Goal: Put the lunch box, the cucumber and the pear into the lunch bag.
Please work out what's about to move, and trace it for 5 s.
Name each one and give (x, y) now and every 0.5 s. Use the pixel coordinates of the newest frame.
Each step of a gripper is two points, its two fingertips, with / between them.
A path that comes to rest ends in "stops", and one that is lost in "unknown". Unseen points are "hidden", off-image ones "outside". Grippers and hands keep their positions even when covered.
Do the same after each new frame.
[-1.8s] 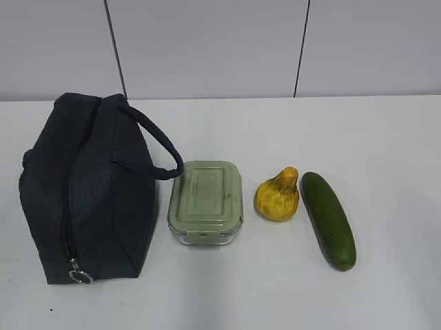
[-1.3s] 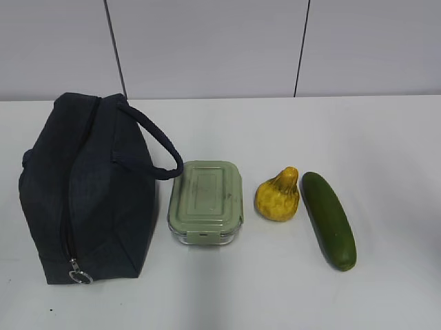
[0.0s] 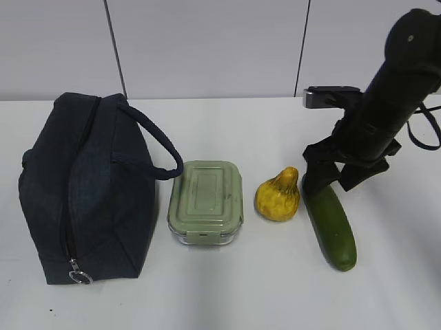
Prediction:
dark blue lunch bag: (91, 188) (91, 188) (91, 188) (91, 188) (91, 188) (91, 188) (91, 189) (91, 189) (97, 186) (101, 183) (104, 182)
green cucumber: (329, 221) (334, 220) (338, 219) (345, 191) (345, 140) (316, 104) (251, 95) (177, 81) (99, 57) (106, 118) (107, 158)
robot's left gripper: outside outside outside outside outside outside outside/(19, 155) (40, 186)/(43, 185) (52, 173)/(52, 173) (54, 167)/(55, 167) (56, 165)/(56, 165)
robot's right gripper: (309, 193)/(340, 187) (307, 206)/(339, 201) (314, 220)/(337, 215) (323, 194)/(344, 188) (325, 129)/(346, 122) (293, 103)/(315, 101) (249, 89)/(269, 94) (153, 75)/(175, 82) (66, 19)/(90, 39) (86, 103)/(106, 116) (95, 140)/(122, 150)

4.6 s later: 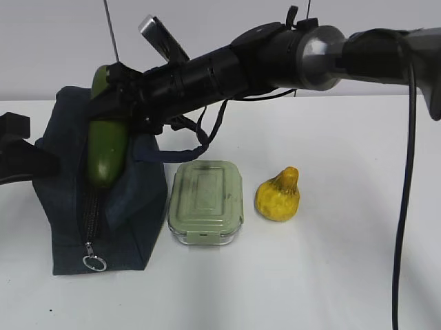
green cucumber: (108, 127) (107, 162) hidden hidden hidden hidden hidden hidden hidden hidden hidden
yellow pear: (278, 197) (278, 197) (278, 197) (278, 197) (278, 197) (278, 197) (278, 197) (278, 197) (277, 197) (274, 196) (270, 166)
robot's right gripper: (89, 111)/(109, 123) (93, 142)/(121, 152) (94, 97)/(124, 108) (170, 64)/(199, 61) (231, 53)/(261, 44) (266, 117)/(296, 104) (286, 169)/(314, 154) (279, 187)/(305, 172) (283, 188)/(300, 176) (280, 190)/(296, 180) (278, 168)/(289, 161)

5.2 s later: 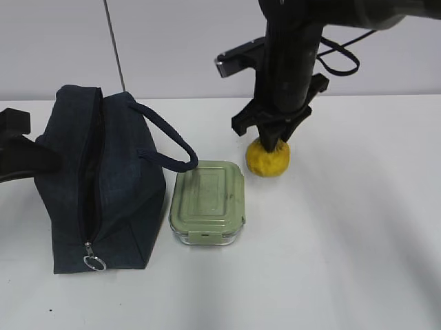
yellow pear: (268, 153) (217, 79) (169, 102) (121, 126) (109, 142) hidden hidden hidden hidden hidden hidden
robot's right gripper: (273, 145)/(284, 138) (223, 63)/(236, 59) (140, 56)/(153, 58) (117, 104)/(130, 106) (128, 118)/(141, 119) (119, 109)/(144, 110) (176, 82)/(201, 77) (224, 89)/(248, 80) (309, 112)/(335, 102) (298, 153)/(323, 147) (267, 167)/(285, 174)

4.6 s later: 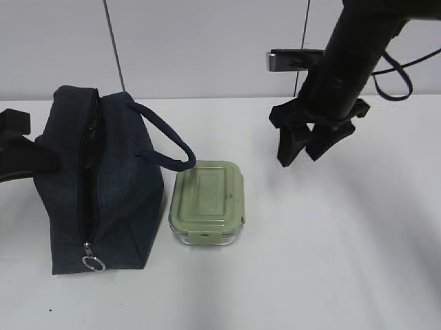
green-lidded lunch box: (207, 203) (207, 203) (207, 203) (207, 203) (207, 203) (207, 203) (206, 203) (204, 203) (201, 203) (214, 196) (230, 182)
robot's right gripper: (291, 158)/(317, 153) (263, 167)/(280, 175) (247, 161)/(261, 173) (250, 180)/(262, 192) (242, 181)/(258, 197) (228, 181)/(248, 196) (226, 188)/(244, 204) (218, 192)/(237, 206) (219, 194)/(233, 204) (227, 189)/(239, 199) (250, 176)/(260, 187)

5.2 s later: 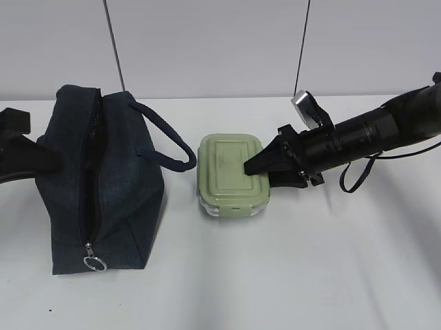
dark blue lunch bag: (101, 180) (101, 180) (101, 180) (101, 180) (101, 180) (105, 180) (111, 179) stops
green-lidded lunch box: (233, 175) (232, 134) (224, 96) (169, 74) (92, 92) (106, 116) (137, 143) (130, 162) (118, 168) (119, 169) (130, 165)
robot's right gripper: (252, 166)/(262, 177) (251, 128)/(261, 139) (244, 88)/(254, 102) (198, 65)/(209, 80) (115, 78)/(131, 94) (133, 110)/(151, 117) (167, 140)/(186, 143) (137, 153)/(159, 154) (114, 149)/(146, 155) (118, 104)/(150, 107) (172, 117)/(203, 111)

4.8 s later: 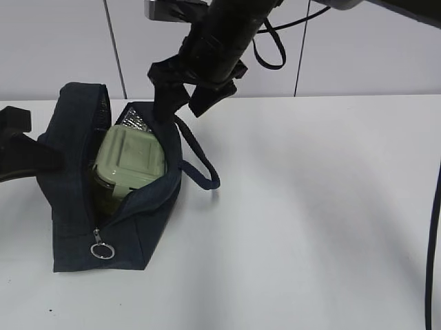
dark blue lunch bag: (109, 177) (109, 177) (110, 176) (120, 170) (168, 155) (216, 157) (228, 163) (229, 164) stops
green-lidded lunch box: (130, 165) (130, 165) (132, 164) (139, 160) (178, 145) (226, 147) (239, 151) (243, 152) stops
robot's left gripper: (57, 162)/(57, 162) (57, 162)/(57, 162) (57, 162)/(57, 162) (66, 145)/(66, 145) (116, 148)/(116, 147) (167, 133)/(167, 133) (180, 149)/(180, 149) (179, 149)/(179, 148) (179, 148)/(179, 148) (179, 149)/(179, 149) (178, 162)/(178, 162)
robot's right gripper: (164, 116)/(195, 110) (165, 133)/(196, 128) (177, 150)/(181, 149) (197, 148)/(197, 148) (227, 104)/(228, 104) (286, 108)/(286, 107) (276, 121)/(282, 120) (257, 123)/(285, 116) (274, 80)/(305, 71) (312, 59)/(348, 50) (364, 150)/(396, 143)

